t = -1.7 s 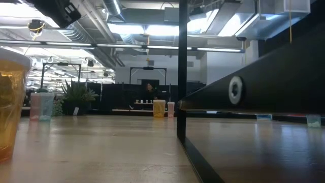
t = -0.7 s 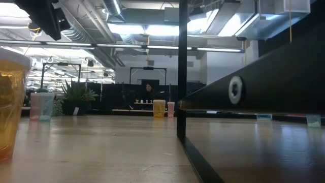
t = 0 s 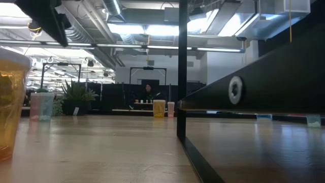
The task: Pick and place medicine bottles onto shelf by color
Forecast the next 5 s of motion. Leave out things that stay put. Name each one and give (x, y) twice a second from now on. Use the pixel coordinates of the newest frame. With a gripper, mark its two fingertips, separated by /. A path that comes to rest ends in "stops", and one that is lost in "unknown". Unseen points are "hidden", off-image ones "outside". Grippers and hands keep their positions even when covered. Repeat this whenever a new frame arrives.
robot's left gripper: (64, 47)/(58, 41) (53, 57)/(48, 54) (48, 71)/(40, 71) (55, 76)/(49, 76) (56, 80)/(55, 79) (52, 90)/(50, 90) (52, 94)/(48, 95) stops

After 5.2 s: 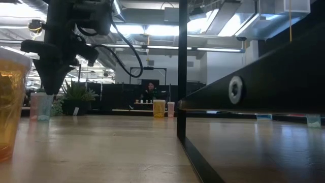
green medicine bottle: (45, 107) (45, 107) (45, 107) (45, 107) (45, 107) (45, 107) (45, 107) (61, 97) (84, 74) (102, 62) (122, 60)
robot's left gripper: (54, 94)/(49, 95) (59, 84)/(55, 84) (52, 83)/(50, 83) (49, 88)/(43, 90) (48, 99)/(42, 101) (47, 102)/(41, 104) (47, 102)/(43, 104) (58, 96)/(56, 96) (90, 65)/(89, 63) (101, 61)/(100, 59) (123, 51)/(123, 49)

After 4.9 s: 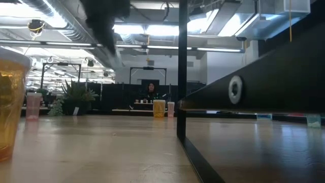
green medicine bottle: (114, 57) (151, 69) (156, 94) (152, 108) (151, 109) stops
robot's left gripper: (116, 55)/(115, 53) (156, 61)/(155, 59) (156, 96)/(155, 96) (153, 105)/(152, 105) (152, 105)/(150, 105) (151, 105)/(150, 105) (150, 105)/(148, 105) (150, 105)/(148, 105) (153, 81)/(151, 80) (144, 43)/(142, 38) (104, 25)/(99, 16)

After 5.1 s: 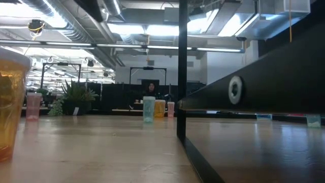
green medicine bottle: (149, 110) (149, 110) (149, 110) (149, 110) (149, 110) (149, 110) (149, 110) (149, 110) (149, 110) (149, 104) (156, 68)
robot's left gripper: (99, 22)/(93, 12) (83, 19)/(75, 9) (80, 25)/(71, 17) stops
robot's right gripper: outside outside outside (163, 11)/(170, 22) (141, 59)/(144, 63) (144, 79)/(148, 81) (146, 91)/(150, 93) (146, 97)/(150, 98) (148, 101)/(150, 101) (149, 99)/(150, 99) (153, 56)/(154, 59)

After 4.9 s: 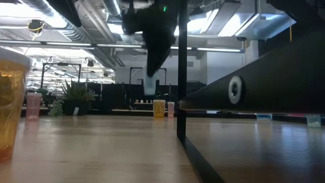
green medicine bottle: (149, 81) (181, 14) hidden hidden hidden hidden hidden hidden hidden hidden hidden
robot's left gripper: (78, 26)/(70, 18) (79, 26)/(70, 18) (81, 24)/(73, 15) outside outside outside outside outside outside outside outside
robot's right gripper: (149, 66)/(150, 69) (178, 17)/(180, 20) outside outside outside outside outside outside outside outside outside

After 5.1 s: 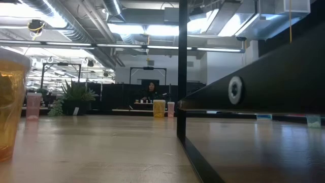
robot's left gripper: outside outside outside outside (38, 22)/outside (56, 52)/(40, 46) (48, 56)/(47, 53) (33, 83)/(32, 82) (35, 99)/(36, 100) (34, 102)/(35, 104) (34, 103)/(34, 104)

